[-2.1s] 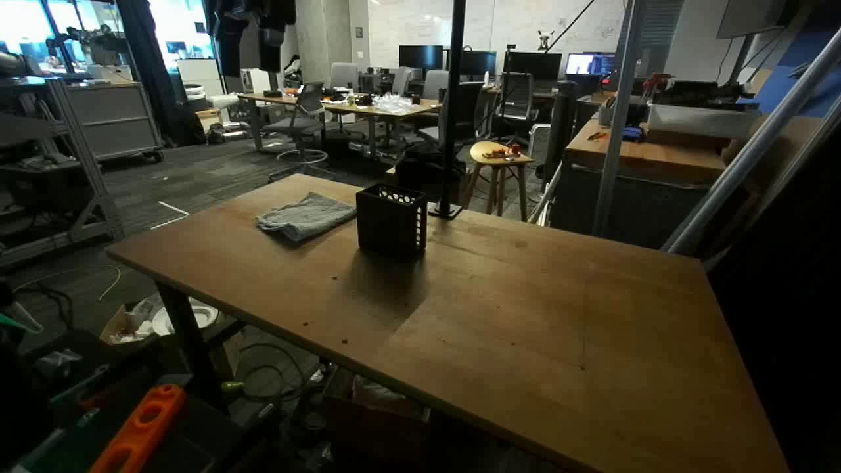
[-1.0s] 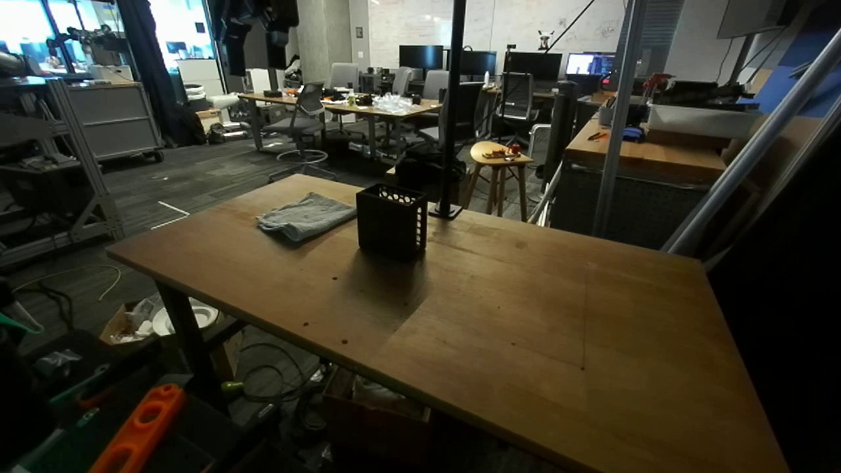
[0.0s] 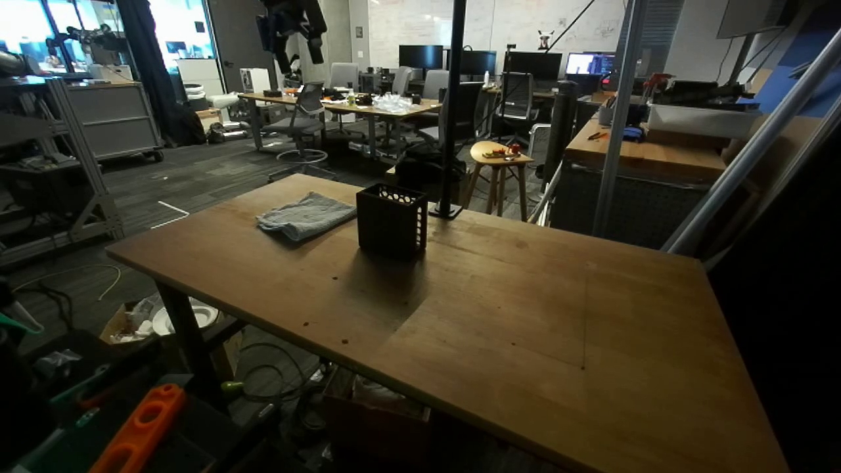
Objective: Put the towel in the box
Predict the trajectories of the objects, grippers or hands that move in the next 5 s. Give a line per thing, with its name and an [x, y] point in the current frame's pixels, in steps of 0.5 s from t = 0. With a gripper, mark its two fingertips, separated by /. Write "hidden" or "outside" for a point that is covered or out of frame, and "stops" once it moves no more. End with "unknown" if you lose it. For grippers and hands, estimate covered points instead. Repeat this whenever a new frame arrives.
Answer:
grey towel: [306, 217] [306, 217] [306, 217] [306, 217] [306, 217] [304, 218] [302, 218] [298, 219] [278, 219] [272, 213] [273, 185]
gripper: [320, 63]/[290, 73] [320, 87]/[292, 93] [323, 125]/[296, 128] [325, 158]/[299, 160] [318, 188]/[292, 186] [312, 201]/[284, 198] [311, 217]/[281, 215] [303, 221]/[275, 218] [275, 224]/[264, 222] [261, 215]/[261, 215] [267, 177]/[267, 177]

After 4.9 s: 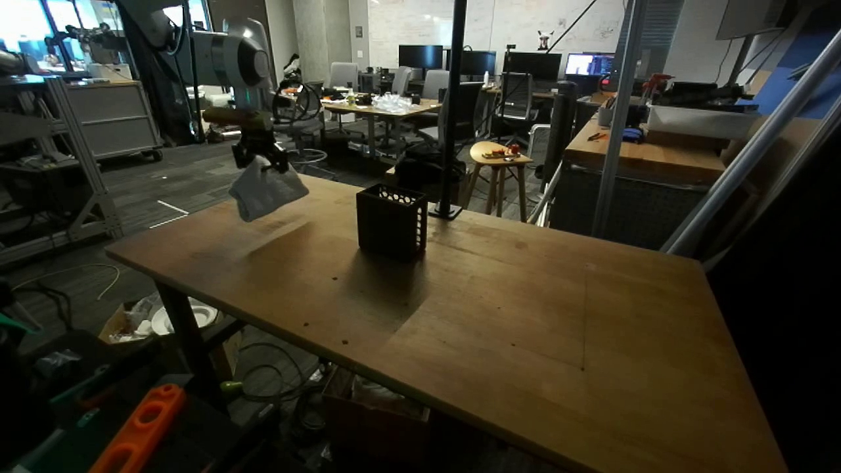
grey towel: [267, 189] [311, 160] [361, 158] [373, 170] [379, 184] [385, 197] [379, 194] [382, 198] stops
gripper: [264, 182]/[264, 182] [308, 153]/[308, 153] [361, 152]/[360, 152] [385, 158]/[384, 158] [391, 173]/[391, 173] [377, 197]/[376, 197] [366, 203]/[366, 203] [367, 204]/[367, 204] [387, 193]/[373, 188] [398, 174]/[363, 167] [397, 175]/[372, 172]

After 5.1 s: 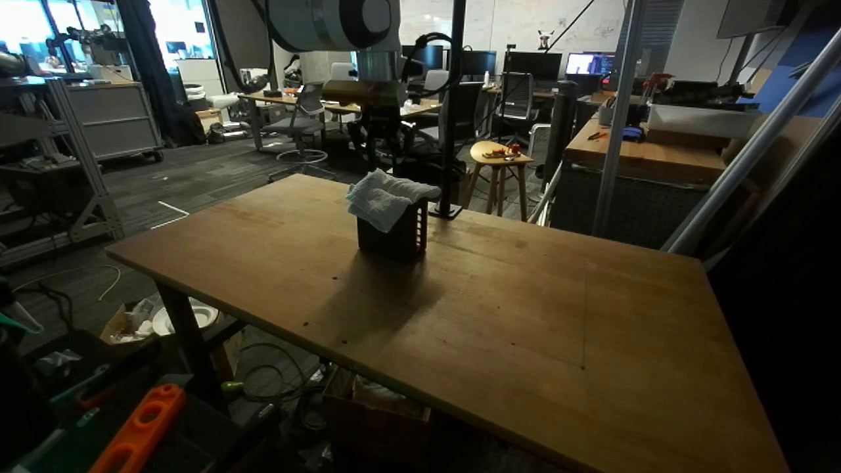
gripper: [396, 175]/[374, 172] [389, 172]/[389, 172] [388, 185]/[386, 184] [394, 201]/[392, 201] [392, 214]/[391, 214] [385, 225]/[384, 225] [383, 226]/[381, 226] [383, 216]/[381, 216] [388, 181]/[386, 181] [386, 164]/[384, 164] [380, 169]/[378, 169]

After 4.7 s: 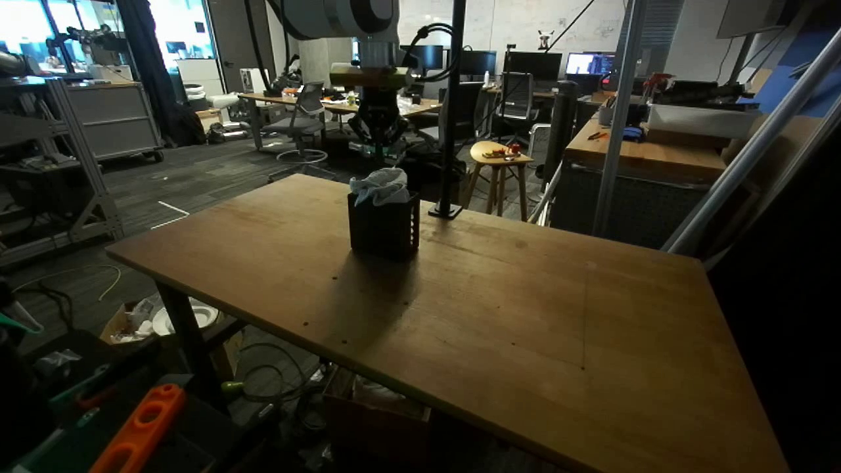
gripper: [383, 165]/[381, 165] [379, 172]/[377, 171] [382, 182]/[380, 181] [392, 203]/[390, 203] [380, 227]/[378, 226] [374, 225]/[372, 225] [378, 216]/[376, 215] [380, 177]/[378, 177] [376, 150]/[369, 151] [386, 151]/[358, 153] [395, 166]/[362, 169]

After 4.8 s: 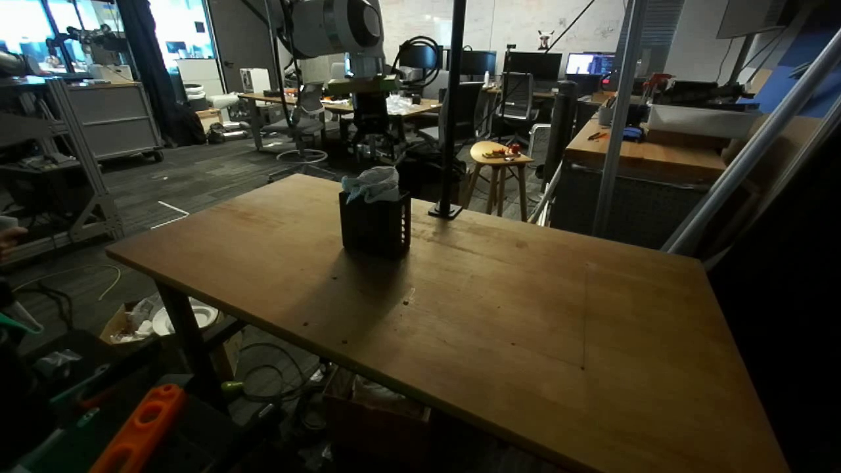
gripper: [393, 162]/[360, 164] [393, 167]/[361, 170] [400, 160]/[364, 171] [387, 155]/[352, 167] [402, 151]/[369, 168] [400, 165]/[369, 181] [398, 171]/[368, 187] [397, 177]/[372, 189] [390, 183]/[383, 186] [388, 174]/[385, 176] [383, 174]/[381, 175]

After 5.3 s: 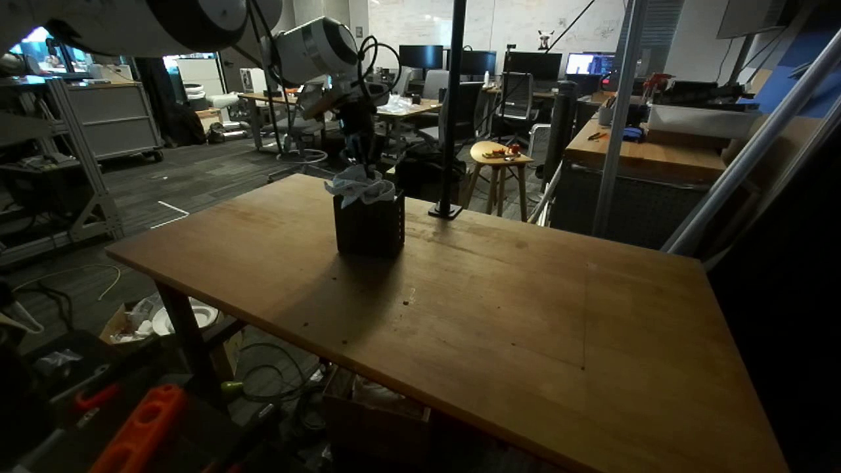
grey towel: [360, 189] [354, 192] [347, 200] [347, 196] [346, 200] [341, 205] [332, 203] [325, 203] stops
black perforated box: [369, 219] [362, 224] [356, 231] [356, 231] [355, 232] [349, 233] [340, 232] stops
gripper: [373, 184]/[371, 185] [364, 188]/[362, 189] [358, 193]/[356, 193] [366, 185]/[364, 186] [363, 195]/[361, 196] [355, 209]/[353, 210] [346, 209]/[341, 210] [346, 205]/[327, 206] [351, 176]/[322, 179] [362, 152]/[342, 156] [353, 155]/[352, 155]

